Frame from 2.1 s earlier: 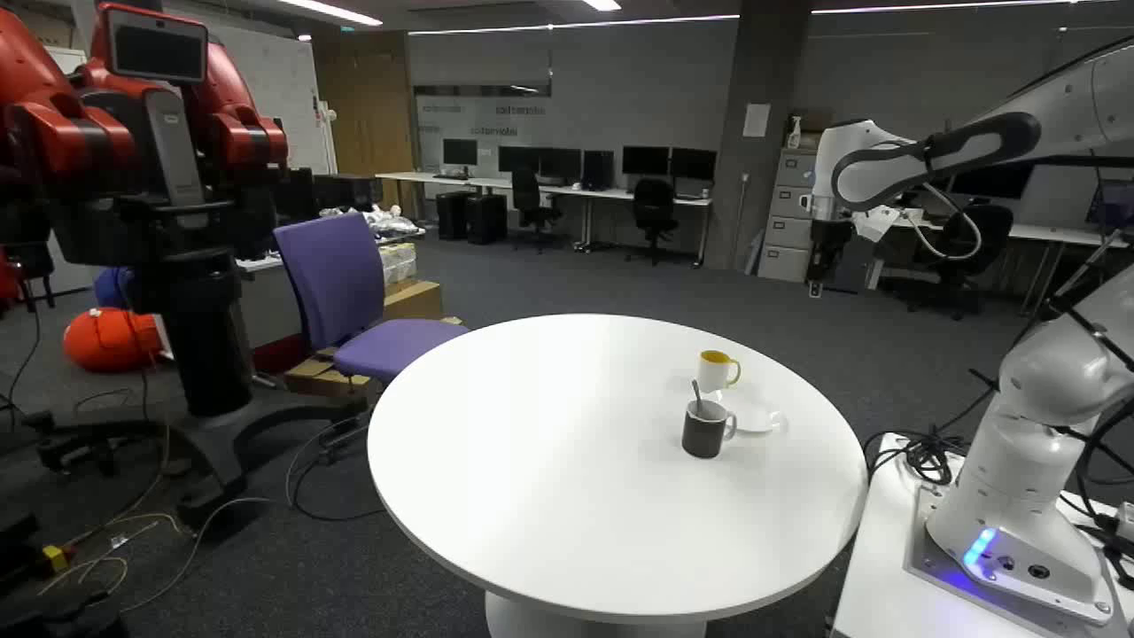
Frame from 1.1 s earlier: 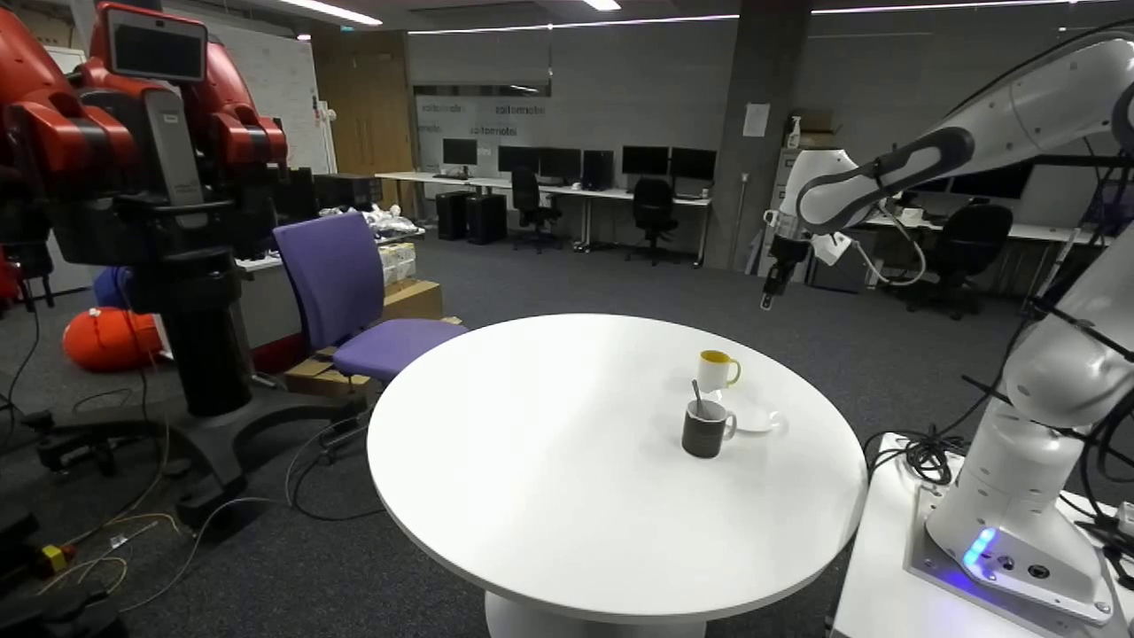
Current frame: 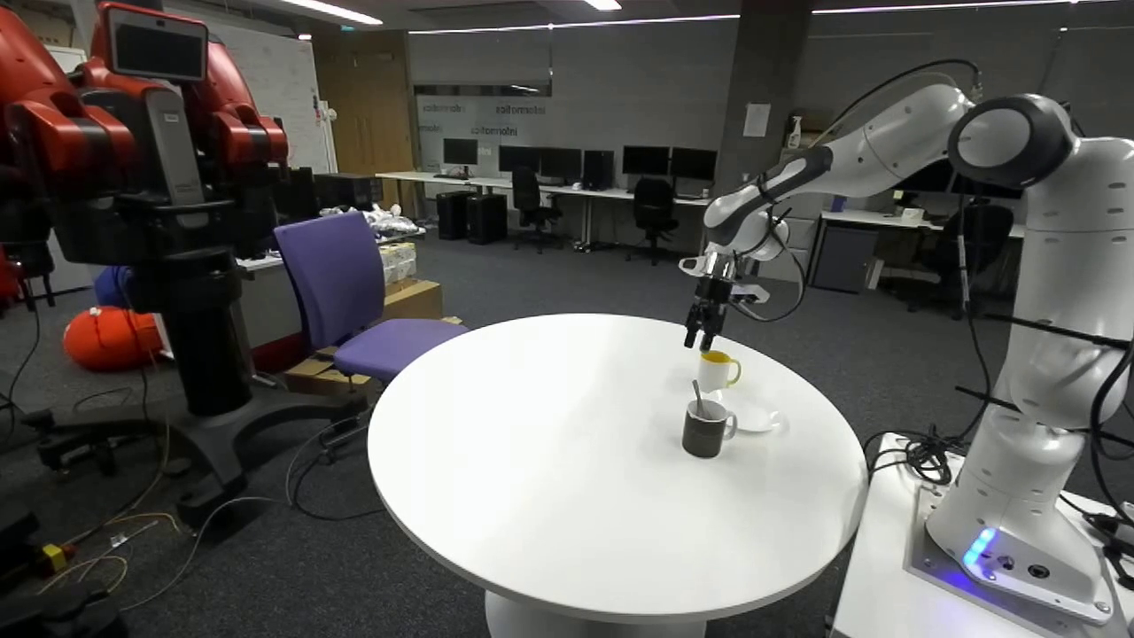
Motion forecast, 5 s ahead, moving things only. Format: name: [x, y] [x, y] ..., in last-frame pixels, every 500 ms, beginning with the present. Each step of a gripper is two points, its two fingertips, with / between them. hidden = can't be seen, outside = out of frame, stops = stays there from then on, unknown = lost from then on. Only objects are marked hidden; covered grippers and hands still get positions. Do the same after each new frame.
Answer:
gripper: [689, 348]/[704, 353] [707, 359]/[729, 361] [686, 357]/[701, 366] [685, 367]/[700, 375] [689, 373]/[704, 381] [692, 375]/[706, 381] [699, 375]/[713, 379] [688, 381]/[701, 385] [684, 385]/[697, 386] [681, 376]/[695, 378] [691, 376]/[705, 380]

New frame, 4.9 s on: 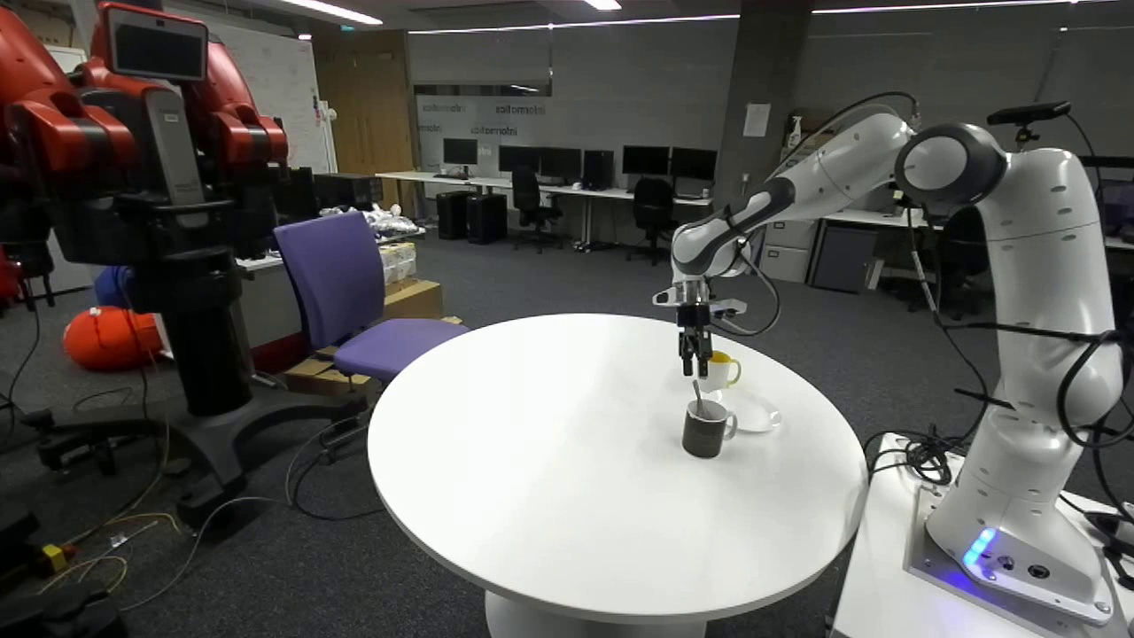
gripper: [689, 376]/[703, 379] [699, 380]/[714, 384] [701, 385]/[715, 390] [702, 388]/[715, 394] [698, 388]/[712, 394] [700, 392]/[709, 396] [704, 395]/[704, 395] [704, 390]/[704, 391] [697, 383]/[697, 383] [703, 382]/[704, 382] [709, 376]/[709, 376]

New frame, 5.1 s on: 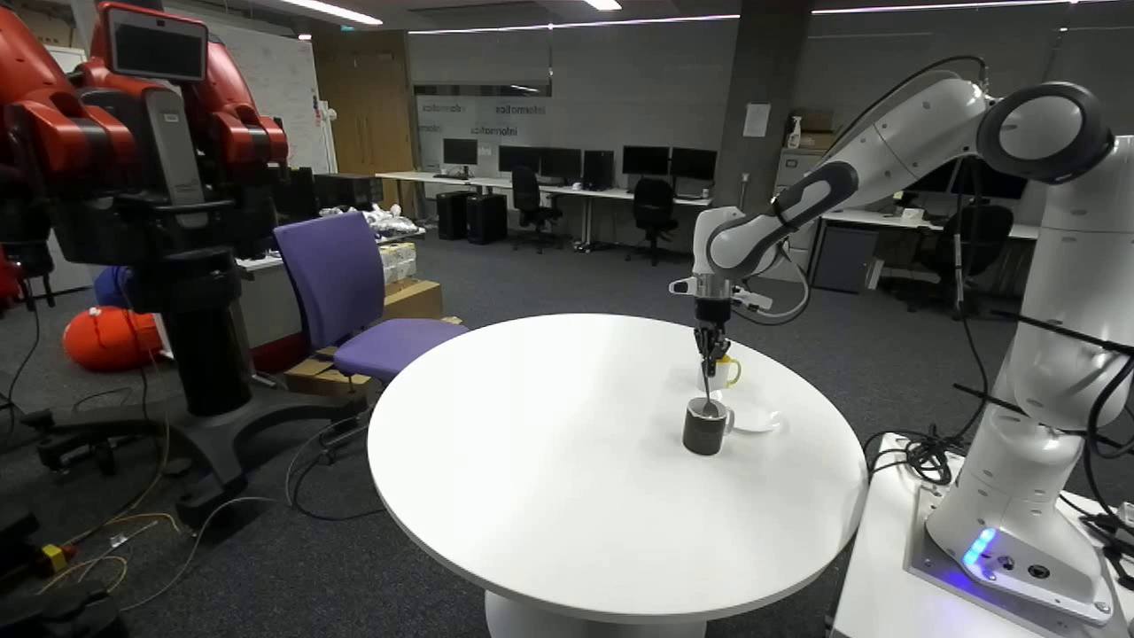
gripper: [709, 376]/[709, 376] [708, 374]/[708, 374] [705, 377]/[705, 378] [708, 390]/[708, 391] [706, 398]/[706, 399] [702, 400]/[702, 401] [703, 395]/[704, 396] [708, 389]/[709, 389] stops

